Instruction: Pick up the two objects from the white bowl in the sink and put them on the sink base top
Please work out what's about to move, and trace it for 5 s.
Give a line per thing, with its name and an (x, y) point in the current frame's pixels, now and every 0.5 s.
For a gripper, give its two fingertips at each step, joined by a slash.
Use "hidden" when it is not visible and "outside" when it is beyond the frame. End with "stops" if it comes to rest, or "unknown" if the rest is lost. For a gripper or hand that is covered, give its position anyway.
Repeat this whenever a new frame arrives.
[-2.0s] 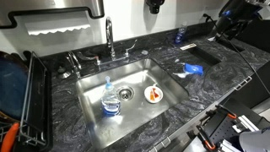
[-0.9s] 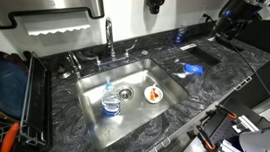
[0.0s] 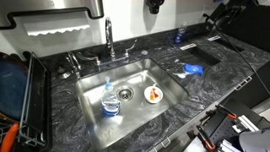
black robot gripper: (208, 28)/(221, 28) (186, 22)/(198, 22) (177, 38)/(188, 37) (175, 42)/(187, 41) (172, 46)/(185, 45) (162, 59)/(179, 59) (157, 72)/(173, 72) (148, 81)/(163, 82) (149, 89)/(163, 88) (150, 91)/(163, 89) (149, 93)/(162, 91)

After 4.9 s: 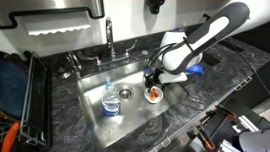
orange sauce packet: (152, 95) (152, 95) (151, 94) (151, 94) (154, 87) (157, 79) (161, 71) (165, 67) (170, 62) (176, 69) (177, 67)
red sauce packet: (155, 93) (155, 93) (154, 92) (153, 92) (155, 86) (159, 78) (163, 70) (167, 66) (172, 62) (178, 68) (179, 65)
black robot gripper: (149, 92)/(162, 91) (148, 94)/(161, 92) (146, 94)/(159, 92) (149, 93)/(154, 93) (153, 86)/(156, 86) (157, 78)/(160, 78) (161, 70)/(164, 70) (167, 66)/(170, 66) (172, 61)/(175, 62) (177, 68)/(180, 68) (173, 67)/(185, 70)

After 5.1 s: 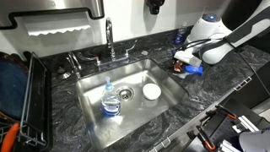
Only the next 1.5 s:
black robot gripper: (173, 67)/(185, 70) (171, 59)/(185, 63) stops

